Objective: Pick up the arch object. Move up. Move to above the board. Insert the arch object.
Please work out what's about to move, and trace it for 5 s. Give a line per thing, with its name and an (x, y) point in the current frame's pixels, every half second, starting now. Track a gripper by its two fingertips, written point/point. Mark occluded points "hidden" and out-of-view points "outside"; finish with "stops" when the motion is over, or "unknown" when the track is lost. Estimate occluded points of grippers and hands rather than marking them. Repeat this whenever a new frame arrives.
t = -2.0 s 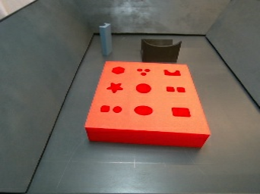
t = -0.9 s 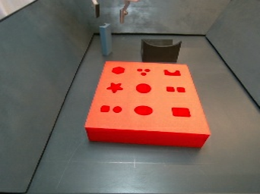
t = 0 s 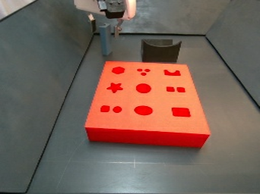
blue arch peg: (106, 39) (103, 39) (103, 38) (104, 35) (102, 25) (97, 11) (94, 1) hidden hidden hidden hidden
gripper: (117, 37)/(96, 32) (110, 37)/(101, 35) (110, 36)/(101, 33) (110, 36)/(101, 34) (110, 23)/(100, 21) (106, 10)/(96, 7) outside outside outside outside outside

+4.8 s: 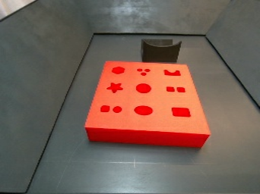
blue arch peg: hidden hidden hidden hidden (152, 16) (163, 31) (174, 47) (176, 54) (176, 53) (174, 54) (169, 56)
red board with shaped holes: (147, 103) (147, 103) (147, 103) (147, 103) (147, 103) (147, 103) (147, 103) (146, 103) (146, 103) (144, 103) (141, 103)
gripper: outside outside outside outside outside (177, 25)/(161, 21) (184, 47)/(173, 41) (187, 57)/(181, 50) (179, 55)/(175, 47) (180, 55)/(179, 47) (171, 55)/(170, 48)

